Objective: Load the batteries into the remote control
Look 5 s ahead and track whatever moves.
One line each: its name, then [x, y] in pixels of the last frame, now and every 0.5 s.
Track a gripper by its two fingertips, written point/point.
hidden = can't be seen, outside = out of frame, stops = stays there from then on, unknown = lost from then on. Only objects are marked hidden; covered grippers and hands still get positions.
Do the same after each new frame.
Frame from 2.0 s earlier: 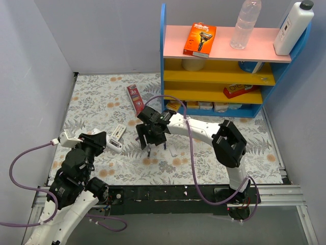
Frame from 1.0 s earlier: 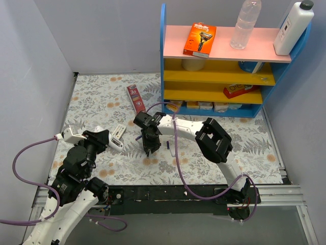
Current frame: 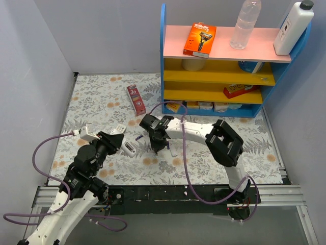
white remote control: [124, 143] [141, 143] [149, 138] [150, 138] [150, 137] [150, 137] [149, 136] [150, 137] [152, 139] [154, 141] [154, 141]
black battery: [156, 152] hidden hidden hidden hidden hidden hidden [154, 142] [156, 145] [157, 146] [158, 147]
robot's left gripper: [119, 135]/[122, 133] [140, 134]/[142, 134] [148, 129]/[149, 129] [148, 128]/[149, 128] [148, 128]/[149, 127] [148, 129]/[149, 128] [147, 128]/[149, 128] [148, 128]/[149, 128] [150, 130]/[151, 130] [153, 131]/[154, 131] [154, 131]/[154, 131]
robot's right gripper: [156, 150]/[156, 150] [159, 131]/[159, 131] [156, 134]/[156, 134] [154, 137]/[154, 137] [154, 139]/[154, 139] [153, 141]/[154, 139] [151, 142]/[155, 137] [156, 140]/[160, 133] [155, 140]/[156, 133] [156, 142]/[155, 139] [155, 143]/[155, 141]

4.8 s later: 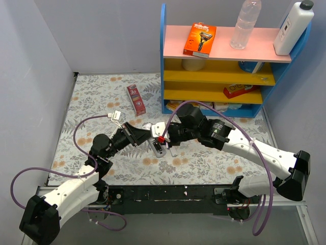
white remote control: [154, 141] [154, 141] [154, 141] [154, 141] [154, 141] [154, 142] [154, 143] [153, 141] [148, 142] [141, 142] [138, 143]
black battery: [158, 146] [158, 147] [157, 147] [157, 147] [157, 147] [157, 148] [157, 148] [156, 146] [151, 146] [145, 146] [142, 147]
robot's left gripper: [154, 131]/[154, 131] [154, 131]/[155, 131] [154, 132]/[155, 132] [153, 131]/[154, 131] [154, 131]/[155, 131] [153, 132]/[154, 132] [153, 133]/[154, 133] [151, 131]/[152, 130] [145, 133]/[147, 133] [136, 133]/[139, 132] [134, 135]/[137, 134]
robot's right gripper: [155, 142]/[155, 140] [155, 143]/[155, 143] [157, 146]/[157, 145] [158, 146]/[157, 141] [155, 146]/[155, 141] [154, 144]/[154, 143] [155, 145]/[155, 144] [156, 146]/[156, 143] [159, 139]/[165, 126] [171, 153]/[181, 147] [171, 156]/[181, 152]

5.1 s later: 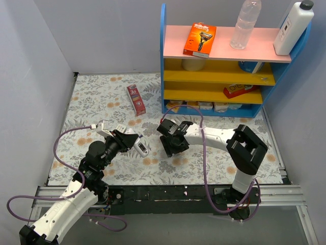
white remote control: [138, 143] [138, 143] [140, 143] [147, 142] [154, 142] [156, 140] stops
black battery: [142, 148] [142, 148] [144, 148] [151, 148] [157, 146] [158, 144] hidden hidden hidden hidden hidden
robot's left gripper: [134, 135]/[137, 134] [134, 135]/[137, 134] [137, 135]/[140, 135] [145, 136]/[147, 135] [152, 133]/[154, 133] [154, 131]/[155, 130] [154, 130]/[155, 130] [154, 130]/[155, 129] [155, 129]/[157, 129] stops
robot's right gripper: [170, 156]/[180, 151] [173, 154]/[177, 152] [182, 154]/[186, 153] [185, 150]/[188, 148] [170, 141]/[173, 138] [164, 145]/[168, 142] stops

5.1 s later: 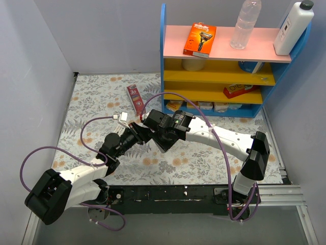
white remote control: [155, 138] [155, 137] [155, 138] [155, 139] [155, 139] [156, 138] [157, 136] [158, 134] [159, 133] [163, 129] hidden
robot's left gripper: [157, 130]/[159, 129] [157, 129]/[158, 128] [156, 128]/[157, 128] [154, 131]/[155, 129] [152, 132]/[152, 131] [152, 130]/[153, 129] [154, 127]/[155, 126] [155, 125]/[155, 124] [158, 124]/[158, 123] [157, 126]/[158, 124] [139, 124]/[149, 118]
robot's right gripper: [164, 147]/[167, 144] [163, 146]/[167, 143] [163, 146]/[167, 142] [160, 147]/[165, 142] [154, 146]/[165, 136] [163, 141]/[176, 137] [162, 141]/[171, 139] [163, 140]/[166, 139] [160, 139]/[163, 137] [164, 136]/[165, 135] [188, 130]/[191, 129]

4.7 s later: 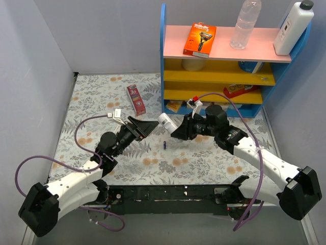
white remote control: [170, 126] hidden hidden [210, 135] [206, 137] stops
off-white remote control: [116, 135] hidden hidden hidden hidden hidden [116, 135] [117, 135] [120, 135] [129, 124] [145, 122]
robot's left gripper: [152, 124]/[158, 121] [128, 125]/[141, 118] [120, 130]/[135, 123] [120, 130]/[136, 123] [122, 129]/[137, 122] [127, 131]/[142, 124] [111, 132]/[126, 121] [110, 134]/[127, 130] [115, 133]/[124, 132] [124, 121]/[133, 119] [145, 116]/[148, 115]
robot's right gripper: [172, 133]/[174, 132] [205, 132]/[209, 131] [216, 137]/[220, 135] [214, 140]/[218, 137] [203, 147]/[213, 140] [194, 122]/[210, 115] [188, 127]/[202, 119] [186, 129]/[199, 120] [186, 130]/[198, 121] [182, 132]/[193, 123] [173, 133]/[181, 125]

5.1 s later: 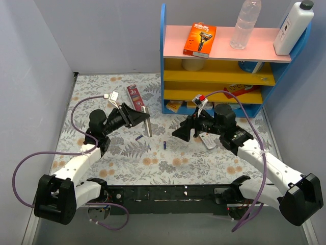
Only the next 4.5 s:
off-white remote control: [147, 121] [154, 125] [156, 126] [156, 126] [157, 125] [160, 120] [164, 113] [164, 112] [160, 116] [157, 122]
robot's left gripper: [146, 115]/[149, 114] [155, 117]/[155, 119] [158, 118]/[157, 121] [158, 117]/[157, 120] [157, 118]/[157, 122] [150, 114]/[159, 122] [157, 120]/[167, 126] [162, 120]/[165, 122] [160, 123]/[163, 124] [156, 128]/[159, 129]
robot's right gripper: [172, 133]/[179, 124] [161, 134]/[165, 126] [156, 136]/[158, 127] [155, 136]/[156, 130] [155, 134]/[156, 130] [156, 127]/[161, 126] [157, 120]/[163, 124] [158, 117]/[163, 122] [161, 114]/[169, 121] [173, 110]/[186, 112]

